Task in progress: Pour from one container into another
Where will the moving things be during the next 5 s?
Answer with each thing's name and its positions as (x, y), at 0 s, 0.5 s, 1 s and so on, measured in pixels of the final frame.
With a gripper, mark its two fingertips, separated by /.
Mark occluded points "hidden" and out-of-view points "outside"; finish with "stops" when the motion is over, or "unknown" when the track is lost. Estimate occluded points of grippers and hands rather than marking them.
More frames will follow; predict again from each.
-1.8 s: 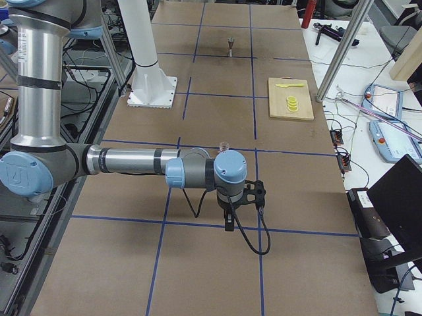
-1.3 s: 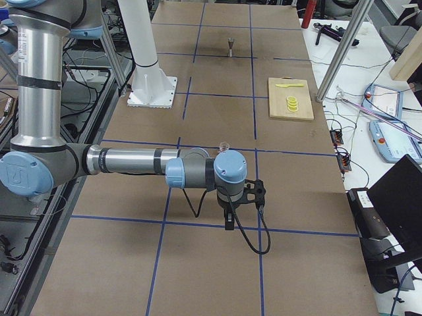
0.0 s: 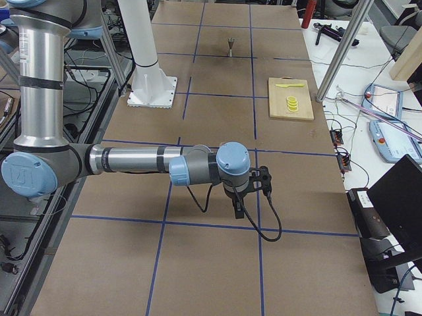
robot's left gripper: (248, 2)/(245, 5) (231, 18)/(230, 23) (217, 28)/(218, 32) (214, 36)/(216, 42) (221, 42)/(223, 48) (225, 44)/(226, 51) (226, 45)/(228, 52) (228, 47)/(230, 53) (231, 47)/(233, 53) (233, 49)/(234, 52) (235, 45)/(236, 47)
robot's right gripper: (236, 189)/(239, 213) (235, 189)/(238, 212) (237, 182)/(238, 205) (229, 158)/(227, 180) (218, 134)/(213, 153) (213, 126)/(207, 143) (207, 125)/(202, 142) (204, 122)/(199, 138) stops

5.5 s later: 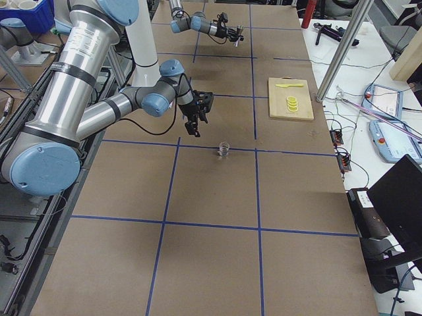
small clear glass cup: (224, 149) (224, 149) (224, 149) (224, 149) (224, 149) (224, 149) (224, 149) (224, 149) (225, 142) (227, 126) (229, 111)
steel jigger: (238, 36) (236, 40) (235, 42) (235, 44) (235, 45) (234, 45) (234, 45) (234, 45) (233, 48) (231, 53) (229, 58)
robot's left gripper: (241, 40)/(241, 41) (240, 44)/(239, 45) (238, 49)/(237, 50) (238, 50)/(237, 52) (238, 50)/(237, 52) (238, 51)/(237, 53) (238, 51)/(237, 53) (238, 51)/(237, 53) (238, 51)/(237, 53) (238, 53)/(237, 55) (234, 65)/(232, 67)
robot's right gripper: (203, 122)/(199, 137) (208, 121)/(205, 135) (218, 129)/(216, 144) (224, 136)/(223, 150) (227, 140)/(226, 153) (227, 143)/(226, 156) (227, 144)/(226, 156) (227, 147)/(227, 157) (228, 147)/(228, 153) (229, 131)/(229, 138) (231, 114)/(233, 120)

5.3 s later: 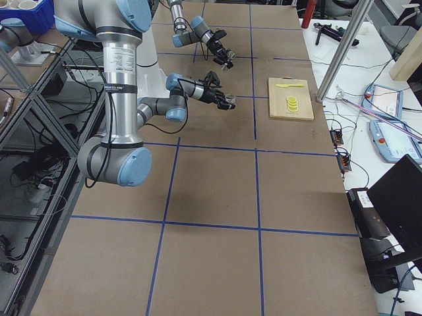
small clear glass cup: (230, 101) (232, 84) (233, 72) (235, 70) (236, 70) (237, 70) (236, 70) (235, 70) stops
steel jigger: (228, 61) (227, 68) (226, 73) (225, 75) (224, 77) stops
robot's left gripper: (231, 69)/(229, 70) (230, 76)/(227, 77) (230, 81)/(228, 82) (229, 84)/(227, 85) (226, 86)/(223, 87) stops
robot's right gripper: (232, 102)/(235, 107) (233, 82)/(237, 86) (233, 74)/(237, 76) (235, 73)/(240, 74) (238, 74)/(243, 75) (237, 74)/(242, 74) (233, 75)/(238, 74) (233, 74)/(239, 72) (233, 72)/(239, 70) (235, 72)/(240, 68) (235, 72)/(240, 67)

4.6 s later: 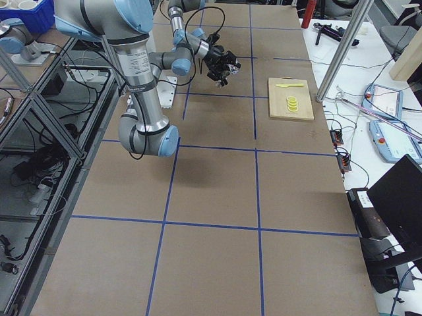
small clear glass cup: (234, 68) (233, 67) (233, 66) (232, 66) (232, 65) (232, 65) (233, 68) (233, 78) (234, 89) (236, 106) (239, 124)
steel jigger: (222, 78) (222, 78) (222, 78) (222, 78) (222, 78) (224, 76) (229, 71) (238, 63) (245, 54) (245, 44) (245, 34)
robot's left gripper: (225, 86)/(222, 87) (225, 86)/(223, 87) (225, 86)/(223, 87) (225, 86)/(223, 87) (226, 86)/(223, 87) (227, 84)/(224, 85) (231, 80)/(228, 81) (239, 73)/(237, 74) (248, 61)/(247, 62) (250, 45)/(249, 47) (250, 34)/(249, 36)
robot's right gripper: (235, 72)/(240, 68) (235, 71)/(240, 67) (233, 71)/(238, 65) (233, 71)/(238, 65) (233, 69)/(238, 64) (234, 68)/(238, 66) (236, 66)/(239, 67) (238, 70)/(240, 74) (239, 88)/(238, 95) (244, 106)/(243, 113) (243, 124)/(241, 131)

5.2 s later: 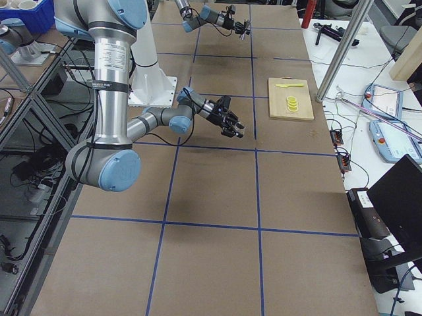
small clear glass cup: (239, 130) (241, 136) (240, 136) (238, 135) (237, 135) (237, 134) (237, 134) (237, 134) (237, 134) (233, 136) (229, 137)
steel jigger: (245, 30) (235, 39) (233, 41) (232, 42) (231, 44) (231, 45) stops
robot's left gripper: (247, 34)/(247, 36) (237, 42)/(237, 44) (234, 44)/(235, 45) (234, 45)/(235, 46) (234, 46)/(235, 48) (234, 48)/(235, 50) (234, 48)/(235, 50) (232, 46)/(233, 53) (229, 49)/(230, 56) (225, 47)/(225, 54) (220, 45)/(218, 52)
robot's right gripper: (244, 130)/(242, 137) (245, 137)/(245, 144) (244, 136)/(243, 144) (242, 135)/(242, 143) (241, 135)/(241, 142) (241, 134)/(241, 141) (241, 134)/(241, 141) (241, 134)/(241, 141) (241, 135)/(240, 142) (239, 134)/(238, 141) (234, 137)/(233, 144)

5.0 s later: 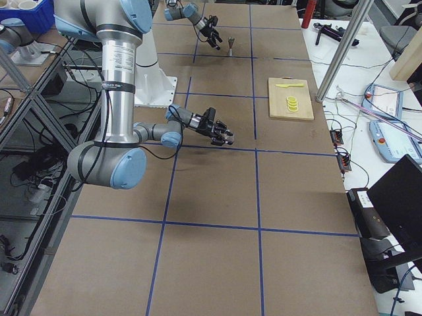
small clear glass cup: (229, 138) (226, 141) (224, 144) (222, 147) stops
robot's left gripper: (220, 45)/(218, 52) (213, 41)/(210, 48) (212, 39)/(208, 46) (211, 39)/(207, 46) (210, 39)/(207, 46) (210, 39)/(207, 46) (210, 40)/(207, 46) (210, 40)/(207, 46) (210, 40)/(206, 46) (213, 35)/(209, 40) (220, 24)/(215, 30)
robot's right gripper: (234, 137)/(232, 144) (229, 141)/(228, 148) (227, 145)/(226, 152) (227, 144)/(226, 151) (227, 141)/(225, 153) (226, 140)/(224, 153) (226, 140)/(224, 153) (226, 140)/(224, 153) (220, 139)/(218, 153) (207, 137)/(206, 151) (196, 135)/(196, 149)

